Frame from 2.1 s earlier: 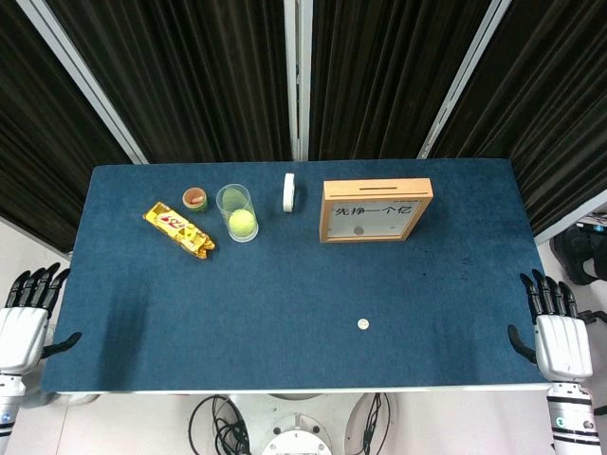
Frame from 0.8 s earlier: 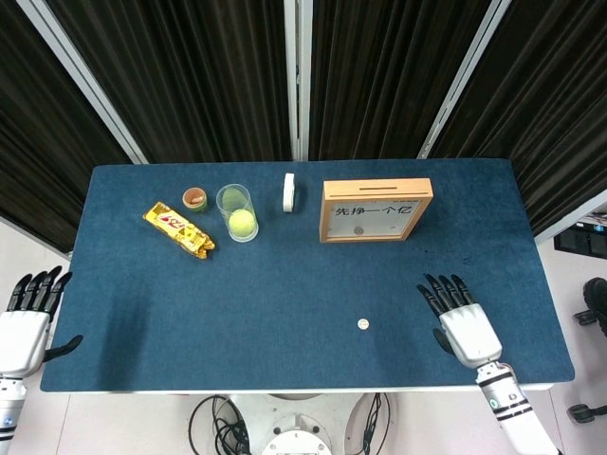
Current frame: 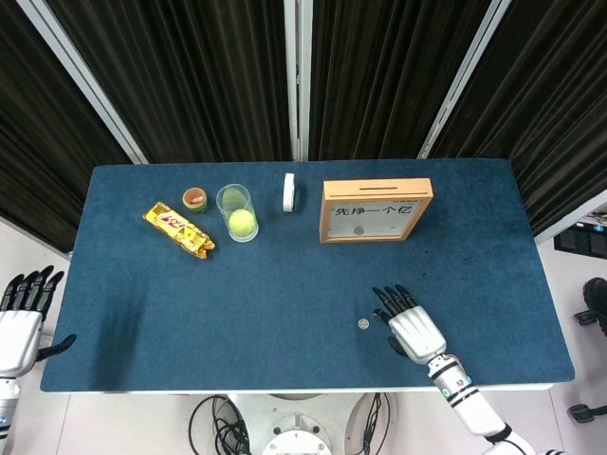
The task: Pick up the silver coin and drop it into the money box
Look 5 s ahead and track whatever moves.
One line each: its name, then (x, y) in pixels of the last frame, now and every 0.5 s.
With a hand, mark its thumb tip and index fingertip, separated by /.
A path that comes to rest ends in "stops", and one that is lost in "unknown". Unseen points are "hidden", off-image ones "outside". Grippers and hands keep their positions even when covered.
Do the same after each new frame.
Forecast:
silver coin: (363, 324) (363, 324) (363, 324) (363, 324) (365, 325) (368, 327) (371, 328) (371, 328) (371, 326) (376, 311) (390, 260)
right robot hand: (389, 337)/(374, 313) (376, 336)/(363, 318) (372, 334)/(362, 320) (370, 333)/(361, 320) (369, 331)/(362, 321) (369, 330)/(365, 323) (371, 331)/(367, 324) (370, 330)/(368, 324) (370, 328)/(369, 323) (375, 314)/(374, 308) (391, 264)/(390, 257)

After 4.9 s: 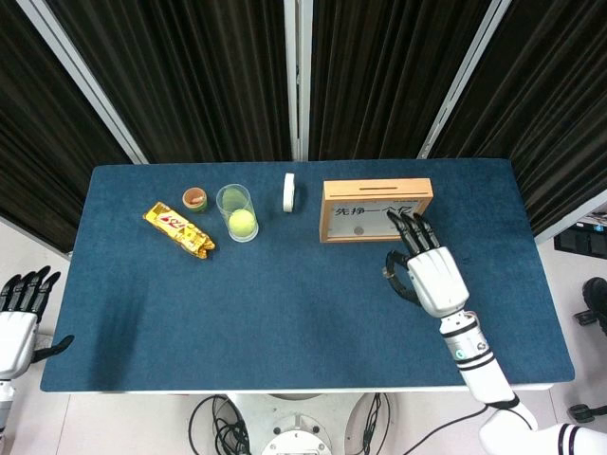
silver coin: (388, 273) (398, 209) (398, 182) (394, 176) (393, 182) (387, 186) (383, 187) (382, 188) (382, 196) (381, 229) (381, 229)
left robot hand: (73, 336)/(60, 273) (76, 336)/(64, 272) (76, 335)/(64, 271) (79, 334)/(67, 270) (77, 333)/(65, 268) (75, 332)/(63, 267) (74, 332)/(62, 267) (74, 332)/(62, 267) (74, 332)/(61, 267) (71, 331)/(57, 266) (67, 330)/(50, 265)
right robot hand: (389, 277)/(388, 269) (399, 214)/(399, 206) (399, 186)/(399, 178) (394, 179)/(395, 173) (392, 187)/(393, 179) (386, 191)/(386, 183) (382, 192)/(383, 184) (381, 192)/(382, 185) (380, 191)/(380, 182) (385, 189)/(384, 167) (426, 213)/(426, 172)

